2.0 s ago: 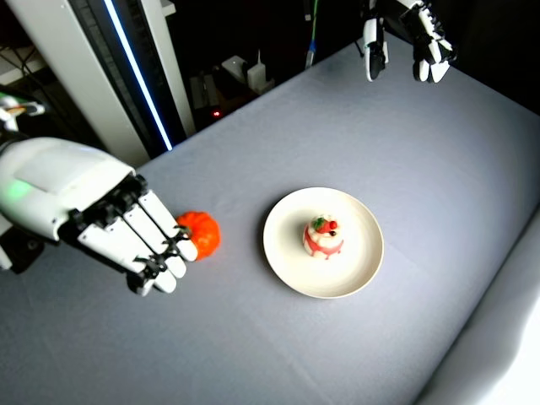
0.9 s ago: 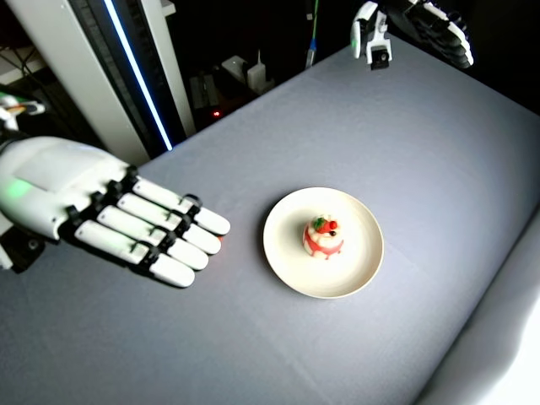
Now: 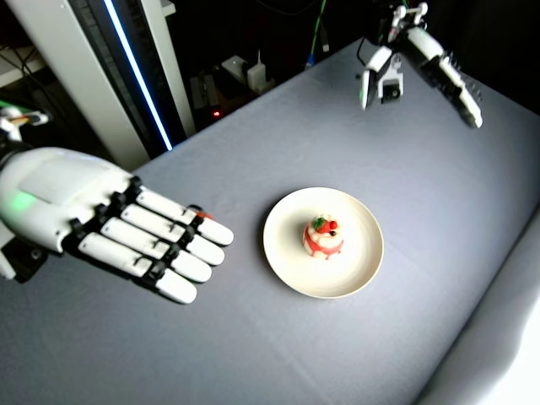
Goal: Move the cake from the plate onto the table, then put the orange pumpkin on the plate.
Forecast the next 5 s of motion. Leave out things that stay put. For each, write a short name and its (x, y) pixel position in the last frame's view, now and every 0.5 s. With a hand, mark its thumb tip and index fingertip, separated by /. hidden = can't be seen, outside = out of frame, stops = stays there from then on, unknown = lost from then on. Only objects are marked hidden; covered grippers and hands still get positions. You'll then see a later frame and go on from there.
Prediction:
left robot hand: (171, 222)/(231, 240) (172, 222)/(232, 240) (172, 222)/(231, 240) (172, 223)/(230, 240) (180, 217)/(237, 235) (183, 215)/(237, 236) (185, 214)/(237, 235) (182, 215)/(238, 233) stops
right robot hand: (364, 108)/(475, 127) (352, 141)/(438, 182) (351, 148)/(424, 188) (366, 136)/(425, 177) (406, 139)/(439, 186) (388, 153)/(433, 200) (367, 173)/(413, 223) (347, 200)/(391, 256) (334, 213)/(375, 270) (317, 214)/(358, 273) (310, 214)/(354, 273)

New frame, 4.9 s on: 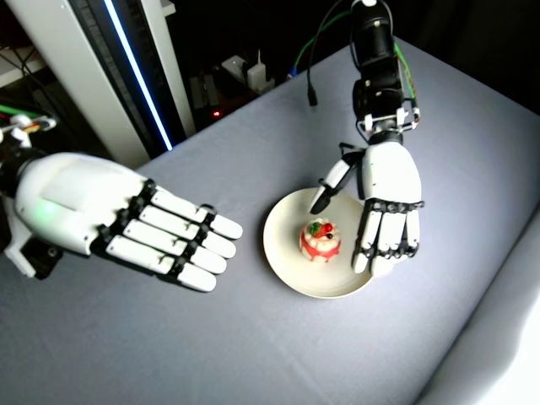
small strawberry cake: (320, 240) (320, 240) (325, 247) (326, 233) (328, 218) (339, 196) (358, 169) (376, 141) (383, 140) (372, 156) (364, 163)
right robot hand: (313, 213)/(358, 272) (300, 219)/(340, 279) (316, 230)/(341, 273) (318, 219)/(343, 255) (319, 208)/(344, 237) (330, 189)/(355, 212) (346, 164)/(373, 183) (363, 140)/(390, 153) (366, 125)/(410, 149) (361, 121)/(427, 155) (363, 116)/(439, 146)

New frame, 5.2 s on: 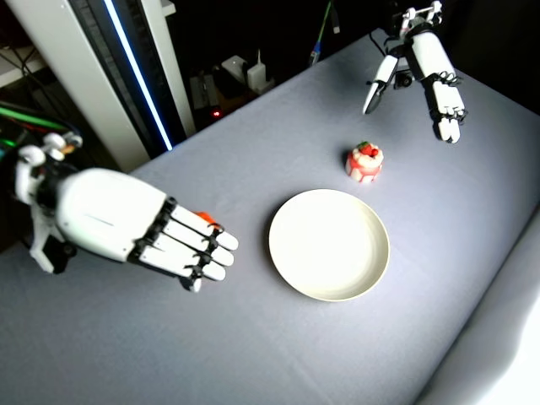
orange pumpkin: (197, 235) (202, 237) (192, 213) (204, 218) stops
left robot hand: (181, 223)/(236, 246) (187, 224)/(232, 264) (173, 212)/(219, 231) (178, 212)/(218, 227) (182, 212)/(217, 213) (183, 212)/(217, 211) (181, 206)/(225, 197) (181, 203)/(232, 196) (183, 203)/(234, 205) (185, 203)/(234, 213) (187, 204)/(236, 220)
right robot hand: (365, 113)/(445, 140) (378, 100)/(472, 121) (379, 100)/(467, 121) (378, 102)/(466, 123) (375, 106)/(464, 129) (368, 108)/(460, 134) (368, 108)/(458, 135) (366, 107)/(456, 135) (364, 106)/(454, 135) (362, 106)/(450, 134) (362, 106)/(448, 134)

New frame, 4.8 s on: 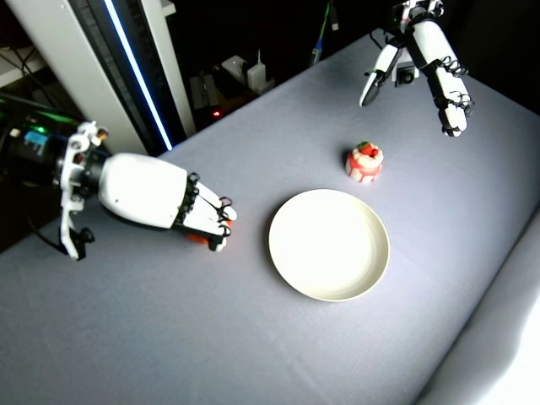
orange pumpkin: (207, 220) (208, 218) (207, 217) (198, 212) (189, 208) (190, 208) hidden hidden hidden (216, 213) (239, 209)
left robot hand: (186, 203)/(235, 217) (189, 205)/(236, 224) (186, 202)/(235, 219) (181, 198)/(237, 208) (175, 194)/(238, 197) (177, 199)/(231, 212) (177, 202)/(220, 223) (176, 201)/(216, 224) (185, 199)/(234, 215) (195, 203)/(260, 217) (207, 205)/(293, 219)
right robot hand: (362, 105)/(450, 134) (361, 106)/(445, 133) (359, 106)/(444, 135) (359, 108)/(443, 136) (358, 109)/(441, 138) (358, 108)/(442, 138) (358, 109)/(442, 138) (358, 110)/(441, 140) (357, 111)/(438, 142) stops

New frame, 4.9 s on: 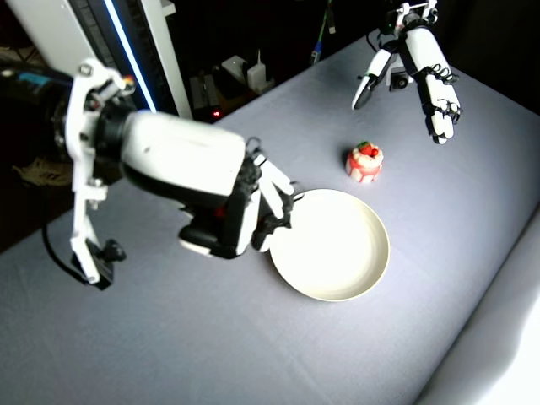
orange pumpkin: (233, 206) (265, 223) (284, 234) hidden (322, 230) hidden hidden (319, 236) (313, 218) (310, 214) (310, 214)
left robot hand: (198, 202)/(288, 215) (244, 217)/(314, 233) (280, 231)/(336, 249) (298, 229)/(354, 248) (308, 226)/(364, 244) (307, 237)/(359, 256) (305, 241)/(358, 264) (302, 242)/(360, 270) (294, 256)/(344, 278) (286, 239)/(330, 267) (276, 234)/(322, 265)
right robot hand: (354, 109)/(438, 142) (345, 116)/(424, 149) (338, 124)/(411, 156) (338, 132)/(406, 163) (339, 137)/(406, 167) (338, 139)/(405, 167) (336, 141)/(402, 169) (335, 143)/(400, 170) (339, 158)/(394, 181) (338, 162)/(392, 192) (343, 159)/(399, 191)

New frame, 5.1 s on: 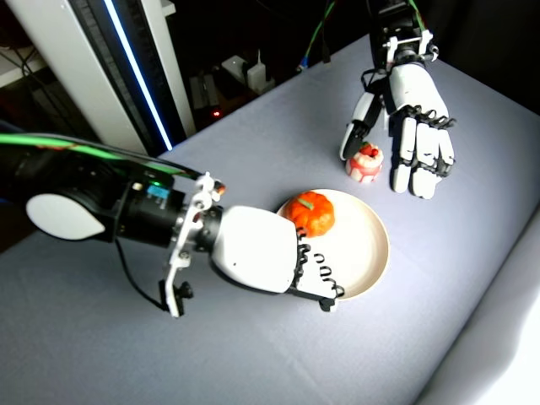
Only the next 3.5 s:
left robot hand: (274, 235)/(321, 266) (269, 228)/(319, 251) (246, 234)/(299, 259) (202, 266)/(260, 287) (191, 264)/(246, 287) (164, 275)/(226, 301) (153, 272)/(217, 298) (152, 245)/(213, 268)
right robot hand: (343, 159)/(399, 192) (350, 154)/(412, 187) (356, 143)/(422, 174) (375, 123)/(426, 148) (394, 84)/(426, 94) (408, 66)/(436, 62) (415, 52)/(443, 44) (418, 35)/(445, 25)

